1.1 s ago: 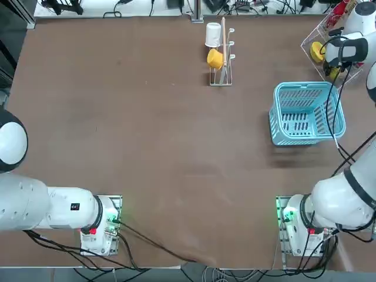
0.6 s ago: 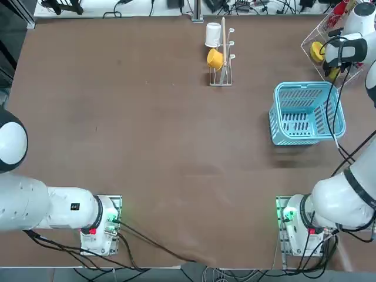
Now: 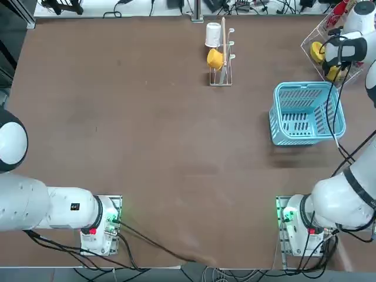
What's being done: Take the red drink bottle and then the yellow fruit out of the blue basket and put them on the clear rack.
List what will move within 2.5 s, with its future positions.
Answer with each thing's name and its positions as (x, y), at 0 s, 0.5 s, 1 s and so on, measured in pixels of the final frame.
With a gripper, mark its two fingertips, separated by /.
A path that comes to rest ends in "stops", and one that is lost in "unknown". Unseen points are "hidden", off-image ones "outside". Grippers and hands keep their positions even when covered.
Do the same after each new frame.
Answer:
right gripper: (325, 74)/(343, 71) (327, 69)/(345, 66) (329, 62)/(348, 58) (332, 54)/(353, 50) (336, 45)/(359, 43) (338, 41)/(361, 39)

